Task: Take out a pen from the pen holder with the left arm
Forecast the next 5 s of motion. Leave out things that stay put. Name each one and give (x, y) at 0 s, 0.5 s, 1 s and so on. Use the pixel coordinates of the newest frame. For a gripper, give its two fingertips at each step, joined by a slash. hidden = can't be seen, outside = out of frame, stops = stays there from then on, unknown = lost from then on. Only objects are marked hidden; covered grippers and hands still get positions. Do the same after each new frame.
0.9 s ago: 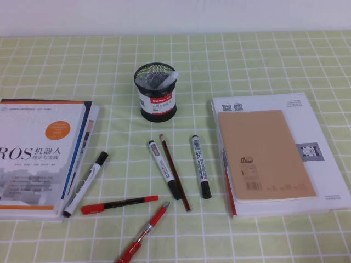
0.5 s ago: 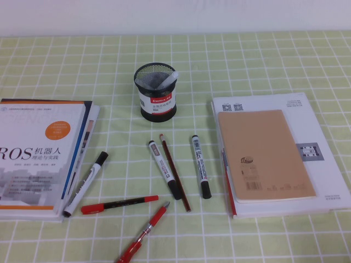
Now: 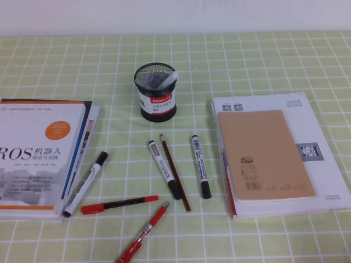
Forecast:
robot's left gripper: outside outside outside outside outside (16, 98)/(16, 98) (90, 101)/(91, 102) (111, 78)/(126, 82) (131, 69)/(145, 72) (131, 72)/(143, 73) (138, 71)/(139, 71)

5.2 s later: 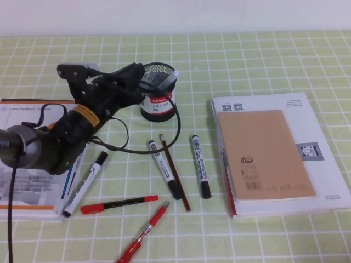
slim silver pen: (152, 93) (150, 73) (133, 70) (121, 128) (114, 171) (116, 182) stops
translucent white pen: (162, 88) (164, 82) (155, 93) stops
robot's left gripper: (138, 68)/(140, 68) (135, 45)/(137, 46) (119, 36)/(121, 37) (113, 104)/(115, 104) (111, 109)/(126, 113) (128, 121)/(131, 122) (113, 135)/(113, 135) (51, 182)/(51, 182) outside outside outside

